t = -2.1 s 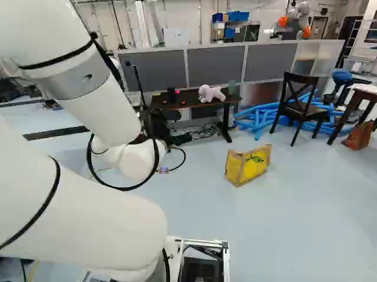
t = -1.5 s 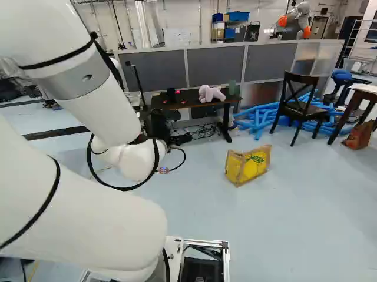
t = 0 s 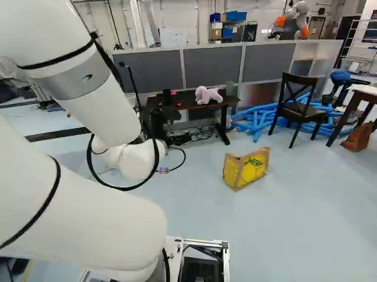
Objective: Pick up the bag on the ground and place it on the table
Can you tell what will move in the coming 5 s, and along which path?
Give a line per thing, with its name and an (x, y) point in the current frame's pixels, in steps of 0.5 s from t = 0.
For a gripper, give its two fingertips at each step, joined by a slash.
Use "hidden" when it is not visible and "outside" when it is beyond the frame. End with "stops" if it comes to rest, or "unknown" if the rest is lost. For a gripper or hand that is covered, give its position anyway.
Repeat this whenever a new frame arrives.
yellow and tan tote bag: (246, 169) (234, 170) (221, 171) (208, 174) (194, 179) (184, 187) (179, 195) (177, 199) (175, 204) (174, 207) (174, 207)

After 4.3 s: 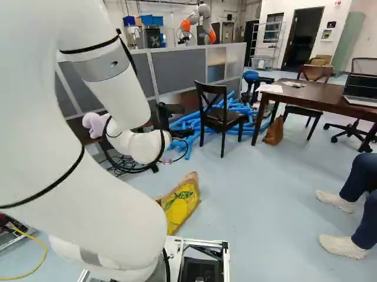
black gripper with orange fingertips: (194, 132)/(181, 130) (195, 136)/(181, 134) (195, 140)/(181, 138) (194, 148)/(180, 145) (191, 158)/(178, 155) (189, 167)/(175, 163) (187, 171)/(174, 168) (186, 176)/(172, 173) (186, 181)/(172, 178) (185, 186)/(172, 182) (184, 189)/(171, 185)

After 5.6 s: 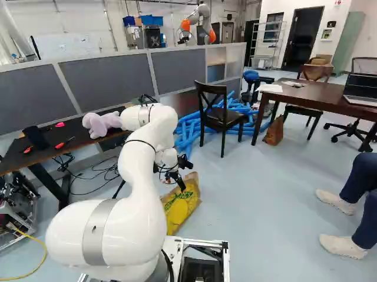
yellow and tan tote bag: (174, 207) (174, 207) (174, 207) (172, 206) (171, 205) (168, 203) (163, 200) (161, 200) (160, 201) (163, 204) (169, 204)
black gripper with orange fingertips: (183, 193)/(171, 189) (182, 195)/(170, 191) (180, 198)/(169, 194) (177, 198)/(169, 195) (173, 197)/(169, 195) (170, 197)/(168, 196) (166, 197)/(164, 196) (163, 199)/(161, 198) (161, 202)/(159, 200) (163, 204)/(161, 203) (168, 203)/(167, 202)

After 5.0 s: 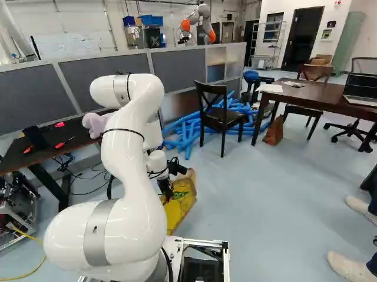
yellow and tan tote bag: (169, 204) (170, 204) (173, 203) (175, 198) (173, 196) (173, 193) (173, 189) (172, 185) (172, 180) (170, 173) (167, 168)
black gripper with orange fingertips: (168, 203)/(167, 202) (170, 203)/(168, 201) (173, 199)/(172, 197) (177, 192)/(175, 191) (175, 188)/(174, 187) (176, 185)/(174, 184) (177, 181)/(175, 180) (177, 176)/(175, 175) (178, 170)/(176, 169) (178, 163)/(177, 162) (178, 157)/(176, 156)

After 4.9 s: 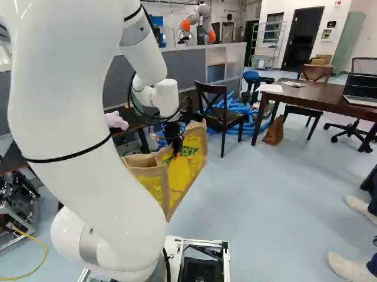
yellow and tan tote bag: (167, 169) (163, 163) (159, 155) (153, 149) (146, 143) (139, 136) (135, 131) (132, 128) (130, 125) stops
black gripper with orange fingertips: (178, 157)/(176, 156) (176, 151)/(173, 150) (173, 144)/(170, 143) (167, 137)/(165, 136) (161, 130)/(158, 129) (154, 124)/(151, 123) (149, 119)/(146, 118) (145, 115)/(142, 114) (142, 112)/(140, 111) stops

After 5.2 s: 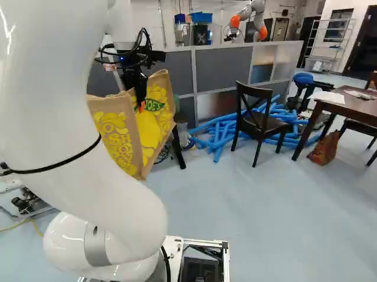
yellow and tan tote bag: (130, 125) (130, 125) (131, 125) (131, 125) (130, 125) (128, 123) (125, 119) (124, 113) (125, 106) (125, 101) (125, 100)
black gripper with orange fingertips: (142, 112)/(140, 111) (142, 112)/(140, 111) (142, 112)/(140, 111) (142, 112)/(140, 111) (142, 112)/(140, 111) (141, 110)/(139, 109) (139, 105)/(137, 104) (138, 99)/(136, 98) (139, 92)/(136, 91) (138, 87)/(136, 86) (138, 86)/(135, 85)

